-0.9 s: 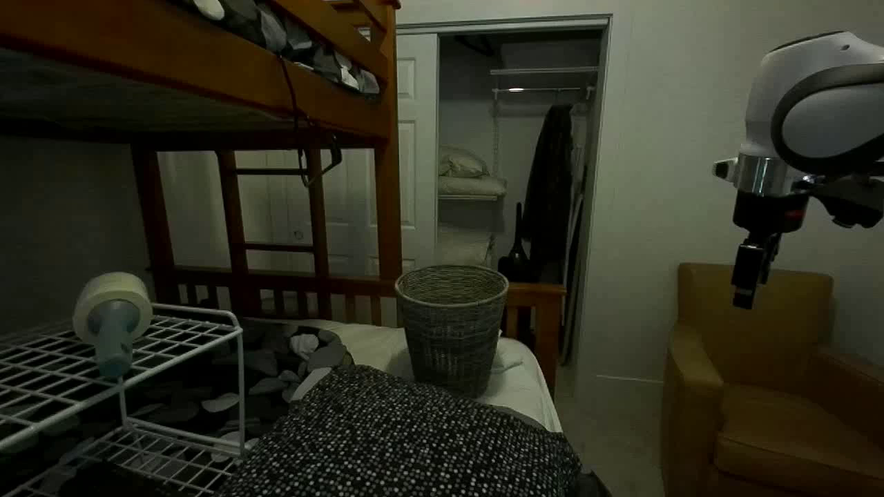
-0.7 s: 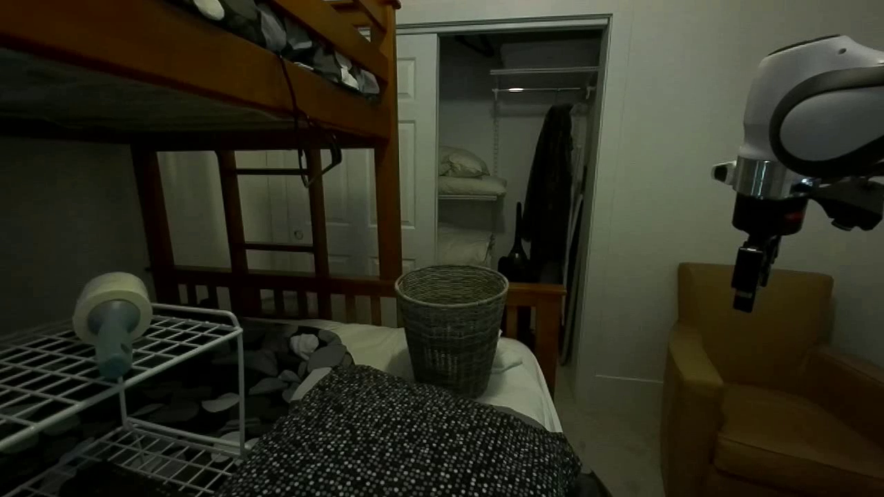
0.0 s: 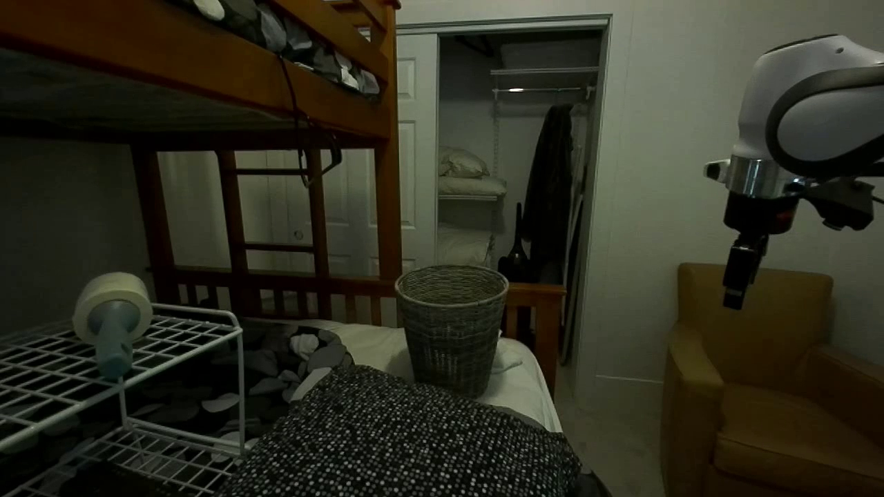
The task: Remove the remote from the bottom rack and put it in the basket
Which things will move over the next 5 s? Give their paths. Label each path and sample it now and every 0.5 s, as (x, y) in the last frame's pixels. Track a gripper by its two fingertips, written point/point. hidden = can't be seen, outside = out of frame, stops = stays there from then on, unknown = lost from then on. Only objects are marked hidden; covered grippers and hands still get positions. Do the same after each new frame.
gripper: (740, 281)/(729, 306) (588, 304)/(585, 333) (458, 360)/(462, 413) (413, 364)/(418, 422) (339, 374)/(323, 442) (301, 395)/(273, 462) (296, 386)/(262, 449) (174, 466)/outside (167, 448)/outside (200, 452)/outside (195, 461)/outside

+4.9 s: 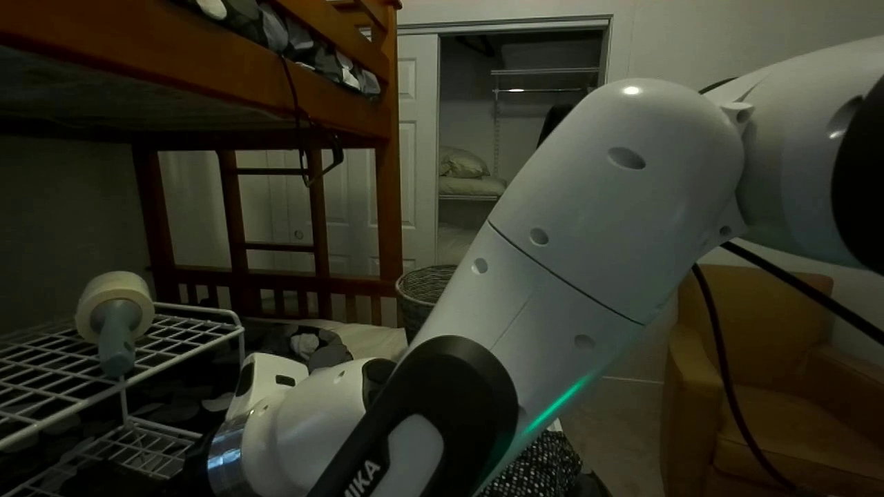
black remote control: (116, 485) (111, 483) (106, 481) (113, 484) (280, 457) (369, 390) (416, 311) (464, 233) (465, 225) (463, 225) (466, 259)
gripper: (194, 460)/outside (172, 484)/outside (151, 491)/outside (124, 482)/outside (334, 455)/(310, 496) (454, 359)/(428, 390) (460, 326)/(432, 352) (488, 235)/(465, 248) (500, 193)/(480, 201) (488, 223)/(471, 231) (492, 254)/(478, 259)

